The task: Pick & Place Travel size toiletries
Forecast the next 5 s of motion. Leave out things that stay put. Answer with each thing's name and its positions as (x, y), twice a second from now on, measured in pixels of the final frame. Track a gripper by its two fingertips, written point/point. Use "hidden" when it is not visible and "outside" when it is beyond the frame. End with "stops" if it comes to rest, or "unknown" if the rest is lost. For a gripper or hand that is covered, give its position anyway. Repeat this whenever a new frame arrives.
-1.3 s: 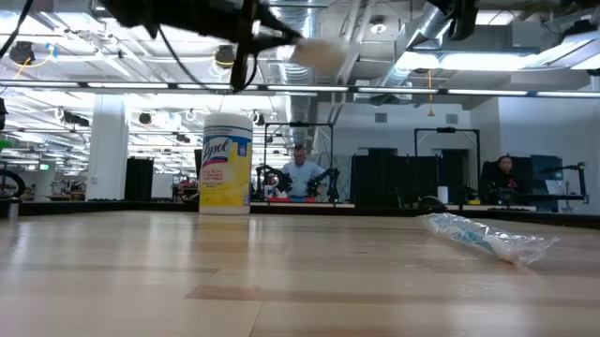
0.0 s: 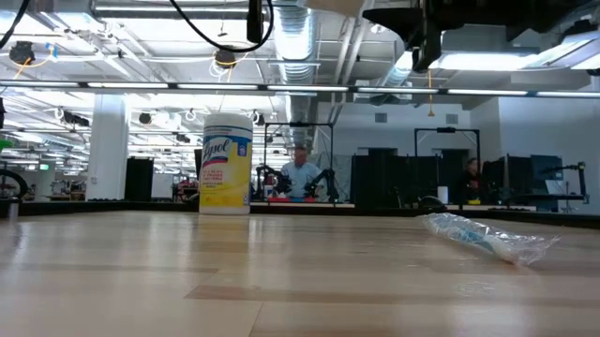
small beige toiletry item: (336, 2) hidden hidden hidden (521, 4) hidden hidden hidden hidden hidden hidden
robot's right gripper: outside/(362, 13) outside outside outside outside outside outside outside outside outside outside

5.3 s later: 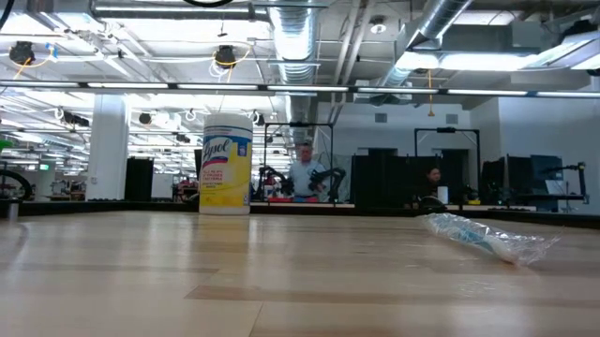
toothbrush in clear plastic wrapper: (487, 239) (487, 239) (487, 239) (487, 239) (487, 239) (487, 239) (487, 239) (487, 239) (487, 239) (475, 238) (427, 237)
robot's left gripper: outside outside outside outside outside (420, 4)/outside (497, 85)/(497, 85) (458, 212)/(458, 212) (481, 169)/(481, 169) (483, 223)/(483, 223) (415, 200)/(416, 200)

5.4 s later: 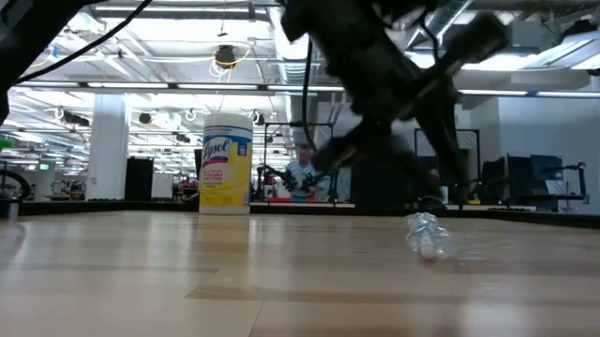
toothbrush in clear plastic wrapper: (427, 237) (384, 235) (373, 232) (372, 232) (374, 215) (397, 140) (421, 64) (440, 17) (452, 13) (464, 8) (460, 8)
robot's left gripper: (443, 192)/(460, 183) (413, 245)/(426, 241) (396, 173)/(406, 169) (353, 228)/(397, 219) (333, 249)/(356, 248) (339, 225)/(341, 224) (381, 76)/(382, 74) (436, 18)/(437, 16) (441, 15)/(442, 14) (447, 13)/(448, 11) (451, 11)/(452, 9)
robot's right gripper: outside outside outside outside outside outside outside outside/(482, 14) outside/(466, 34) (484, 6)/(476, 20) outside/(475, 28)

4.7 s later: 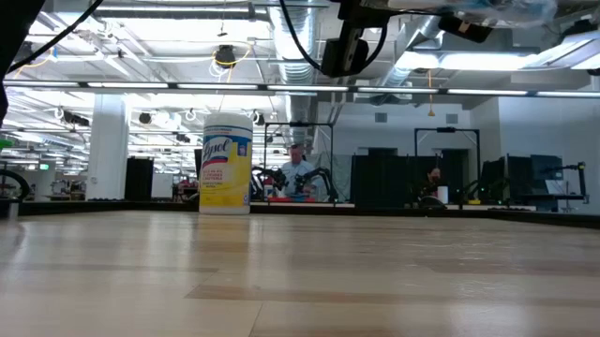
toothbrush in clear plastic wrapper: (469, 7) (454, 9) (439, 11) (427, 13) hidden hidden hidden hidden hidden hidden hidden
robot's left gripper: (449, 12)/(450, 11) (451, 11)/(452, 9) (455, 4)/(456, 3) outside outside outside outside outside outside outside outside
robot's right gripper: (485, 5)/(477, 20) outside/(480, 35) (504, 19)/(500, 26) (498, 25)/(495, 29) outside outside outside outside outside outside outside

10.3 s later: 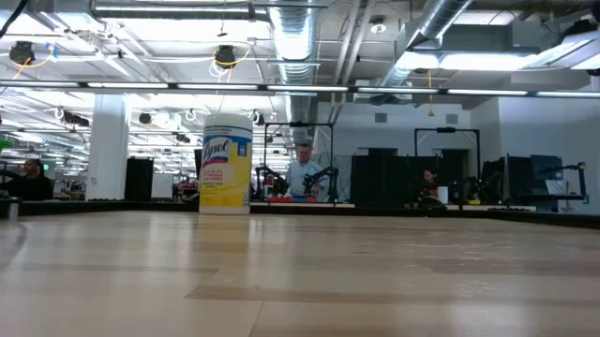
robot's right gripper: outside outside outside outside (572, 151)/(572, 151) (530, 155)/(530, 155) outside outside outside outside (437, 24)/(437, 24)

